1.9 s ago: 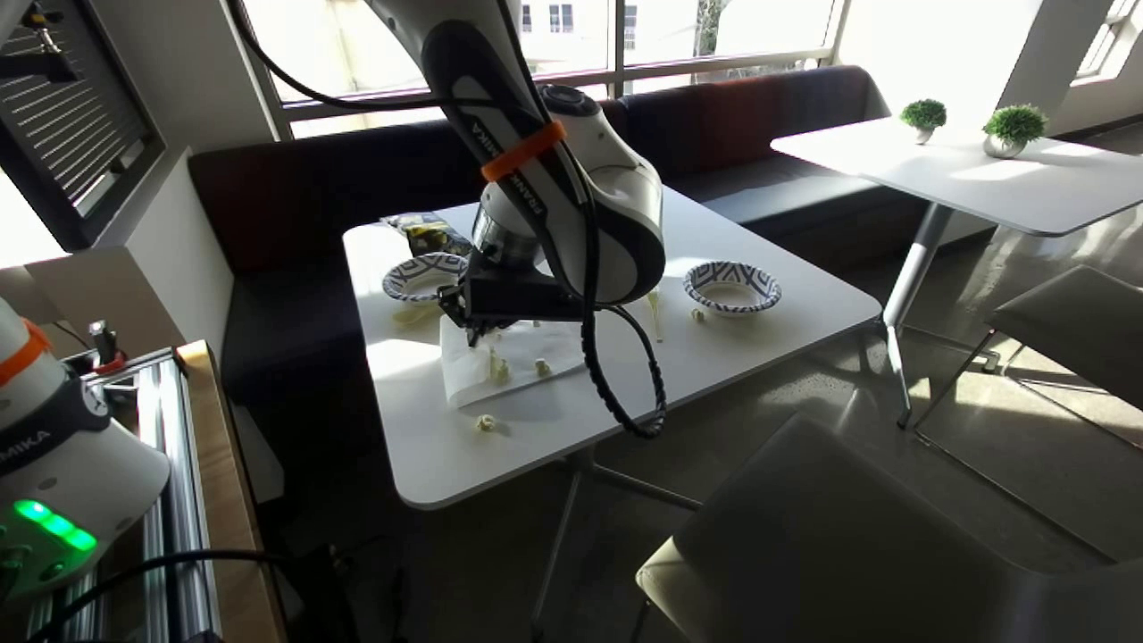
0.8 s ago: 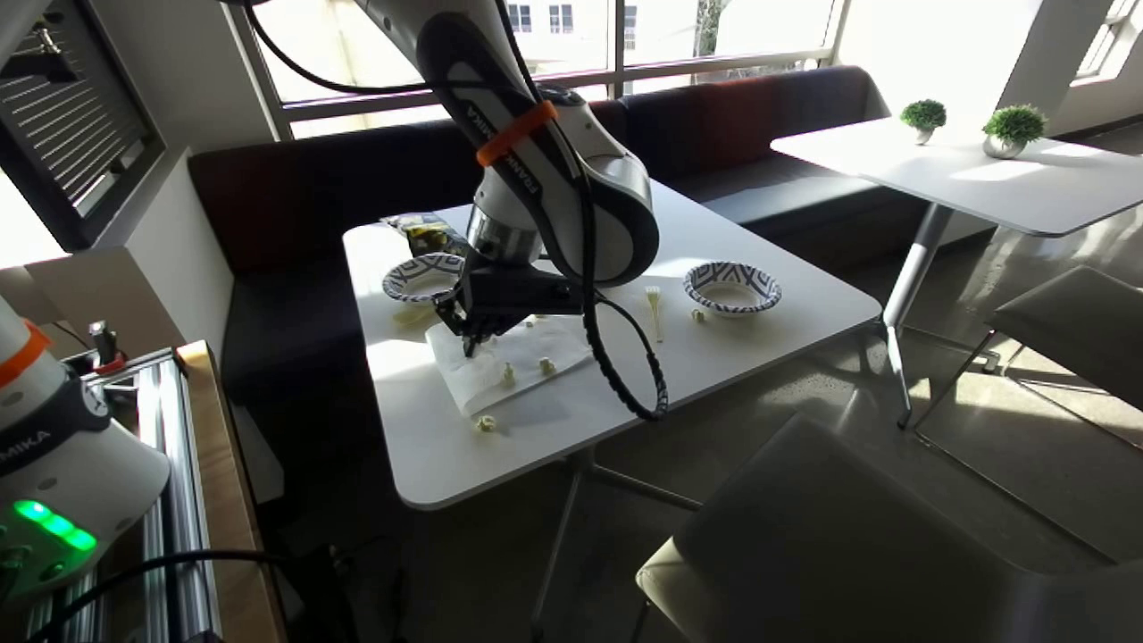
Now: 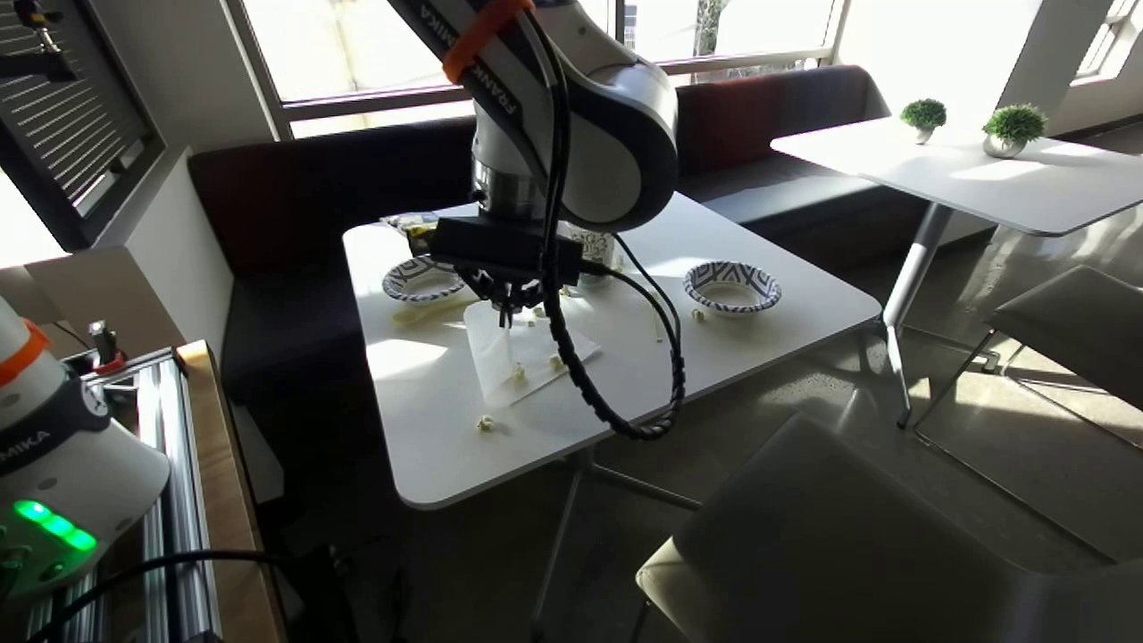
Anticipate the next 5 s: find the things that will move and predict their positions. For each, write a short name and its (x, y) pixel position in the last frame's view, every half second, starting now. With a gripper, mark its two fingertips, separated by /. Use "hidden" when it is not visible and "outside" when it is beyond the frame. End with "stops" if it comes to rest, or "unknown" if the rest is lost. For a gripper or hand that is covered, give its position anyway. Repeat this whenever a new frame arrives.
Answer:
white paper napkin: (525, 352) (536, 342) (545, 334) (544, 333) (530, 343) (505, 345) (493, 343) (487, 341) stops
popcorn piece: (518, 373) (523, 371) (543, 364) (543, 367) (521, 379) (479, 382) (462, 373) (457, 367) stops
popcorn piece: (557, 363) (561, 361) (557, 359) (556, 363) (534, 377) (492, 382) (474, 374) (468, 368) stops
gripper: (506, 325)/(505, 324) (532, 315)/(531, 315) (569, 306)/(568, 306) (564, 314)/(564, 315) (551, 326)/(551, 326) (536, 338)/(535, 338) (537, 340)/(536, 340) (536, 341)/(535, 341) (538, 345)/(523, 337) stops

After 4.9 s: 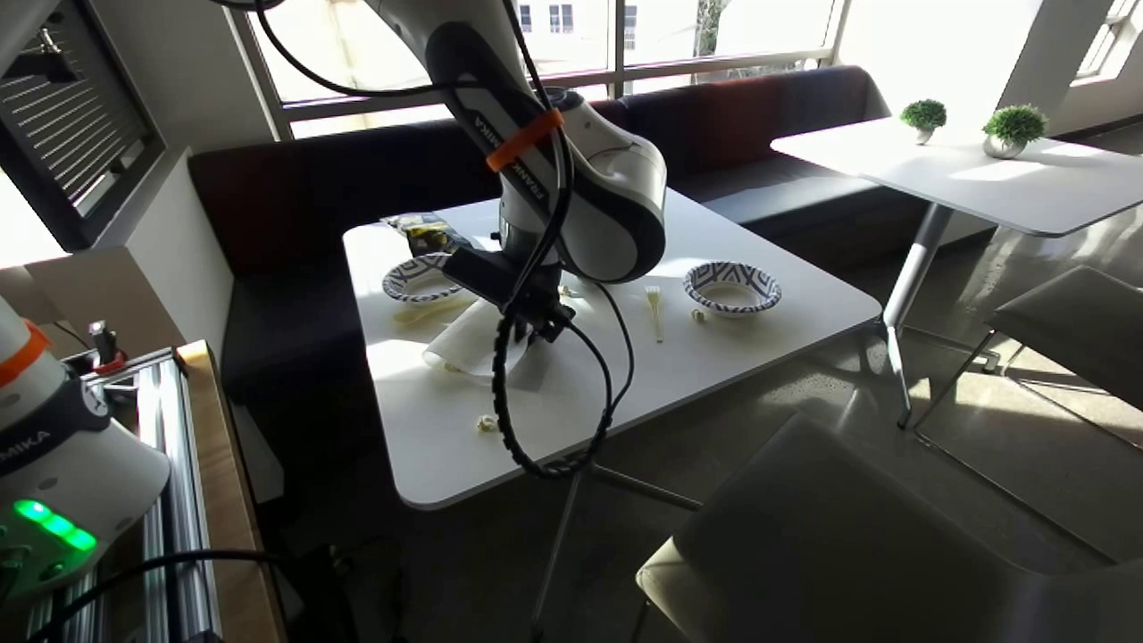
white paper napkin: (479, 341) (482, 346) (488, 351) (495, 354) (497, 355) (498, 355) (498, 355) (496, 355) (494, 355) (490, 354) (481, 349)
gripper: (531, 345)/(520, 339) (537, 353)/(517, 342) (539, 354)/(522, 347) (546, 361)/(521, 350) (550, 361)/(525, 353) (550, 361)/(524, 352) (551, 372)/(527, 363) (558, 372)/(533, 364) (558, 371)/(531, 361) (547, 366)/(520, 357) (525, 362)/(515, 359)

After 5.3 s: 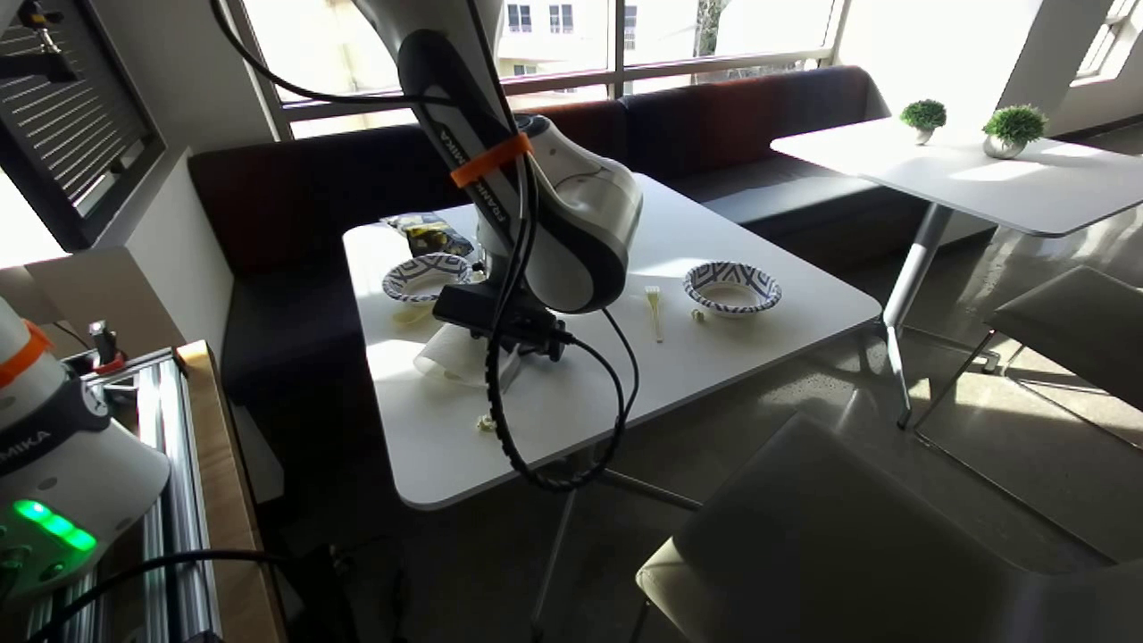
white paper napkin: (477, 347) (477, 347) (477, 347) (496, 340) (515, 334) (531, 322) (535, 295) (527, 301) (525, 302) (526, 298) (531, 279)
popcorn piece: (450, 373) (450, 373) (452, 375) (471, 378) (490, 380) (507, 377) (512, 356) (511, 360) (511, 361) (513, 358) (522, 342)
popcorn piece: (457, 375) (457, 375) (459, 377) (478, 374) (496, 370) (512, 363) (518, 342) (515, 347) (514, 348) (516, 345) (526, 329)
gripper: (522, 361)/(512, 359) (515, 360)/(515, 360) (518, 357)/(518, 357) (523, 338)/(523, 338) (525, 320)/(525, 320) (538, 296)/(538, 296) (542, 272)/(542, 272) (531, 279)/(531, 279) (532, 277)/(532, 277) (532, 277)/(532, 277) (536, 261)/(536, 261)

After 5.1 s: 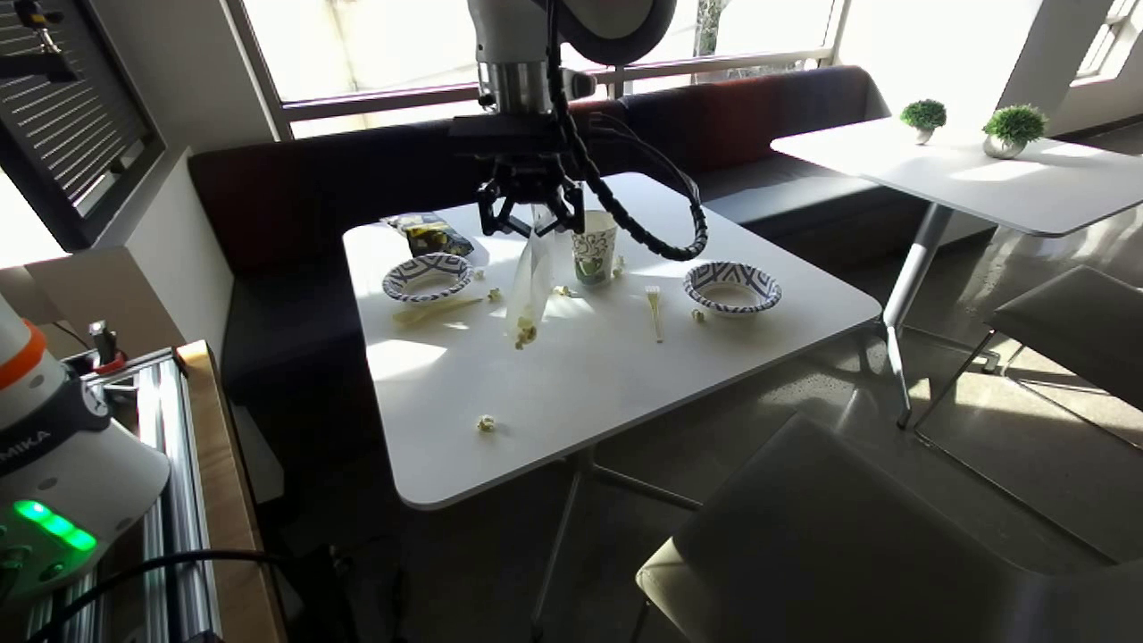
white paper napkin: (532, 277) (527, 245) (538, 229) (536, 223) (543, 211) (567, 178) (578, 162) (581, 158) (583, 154) (597, 154) (615, 155)
popcorn piece: (523, 339) (522, 306) (532, 289) (525, 279) (528, 266) (546, 237) (556, 222) (560, 216) (563, 211) (577, 207) (597, 209)
popcorn piece: (527, 327) (524, 295) (534, 279) (529, 268) (532, 255) (551, 229) (561, 214) (564, 209) (566, 205) (581, 202) (599, 203)
gripper: (536, 256)/(536, 256) (534, 224)/(534, 224) (542, 210)/(542, 210) (544, 202)/(544, 202) (553, 190)/(553, 190) (572, 166)/(572, 166) (588, 134)/(588, 134) (588, 137)/(588, 137) (588, 137)/(588, 137) (604, 134)/(604, 134) (622, 137)/(622, 137)

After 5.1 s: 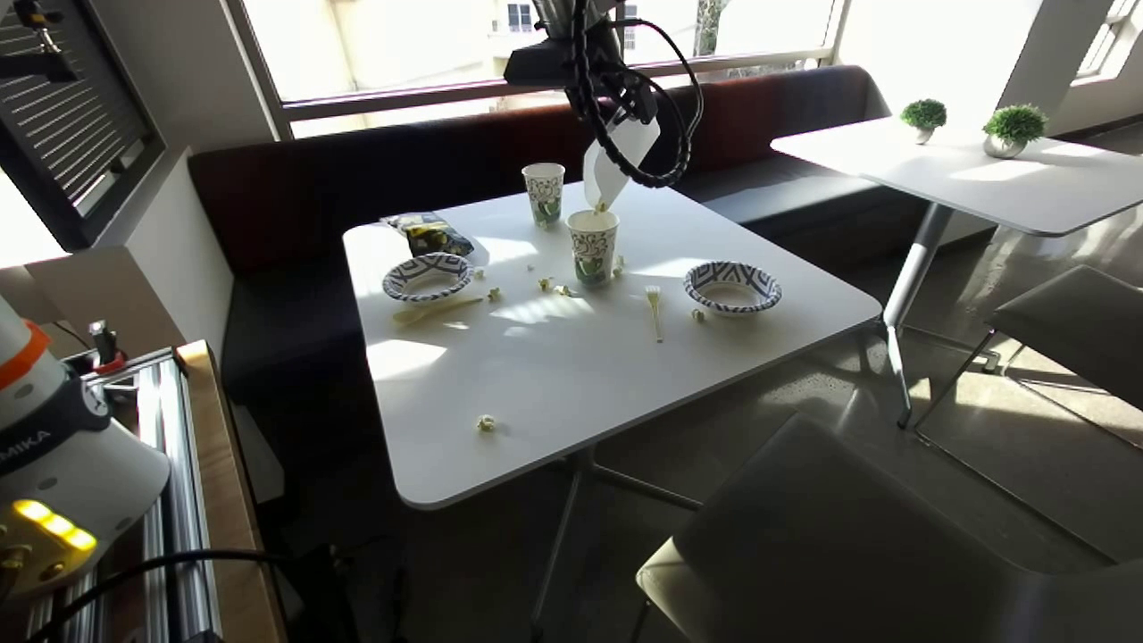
white paper napkin: (618, 155) (619, 150) (614, 146) (612, 141) (611, 137) (611, 136) (610, 134) (608, 139) (608, 146) (609, 144) (605, 136)

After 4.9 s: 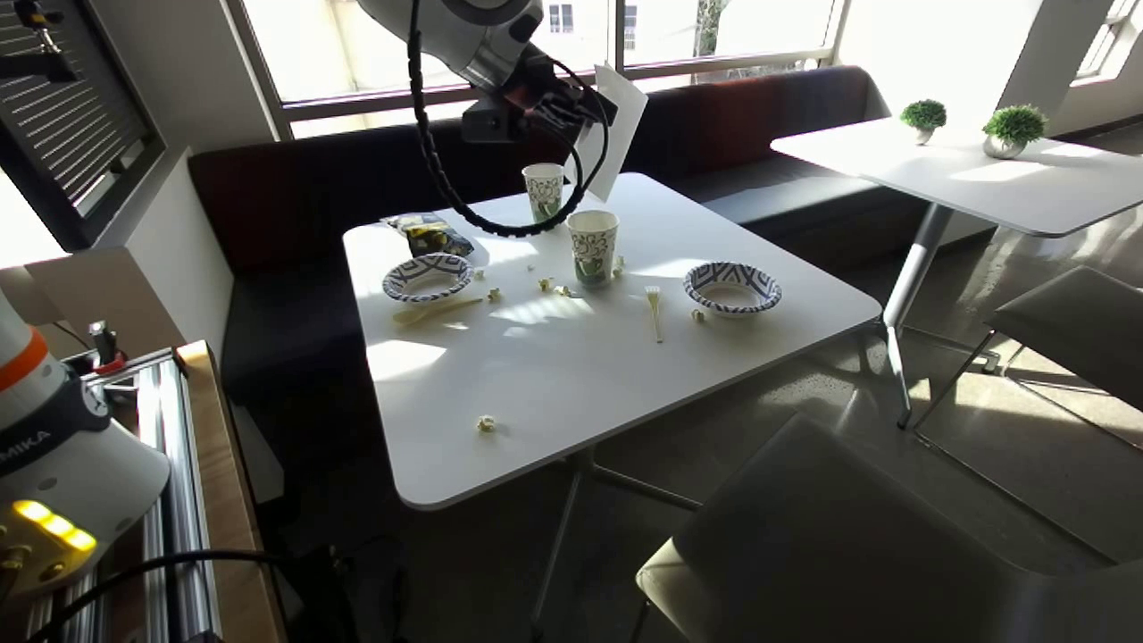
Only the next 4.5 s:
white paper napkin: (604, 136) (606, 134) (580, 114) (594, 123) (600, 129) (595, 136) (566, 177) (517, 216) (483, 230) (480, 236)
gripper: (603, 131)/(603, 131) (600, 131)/(600, 131) (584, 112)/(584, 112) (592, 124)/(592, 124) (598, 126)/(598, 126) (598, 125)/(598, 125) (570, 166)/(570, 166) (525, 262)/(525, 262) (487, 212)/(487, 212) (492, 219)/(492, 219)

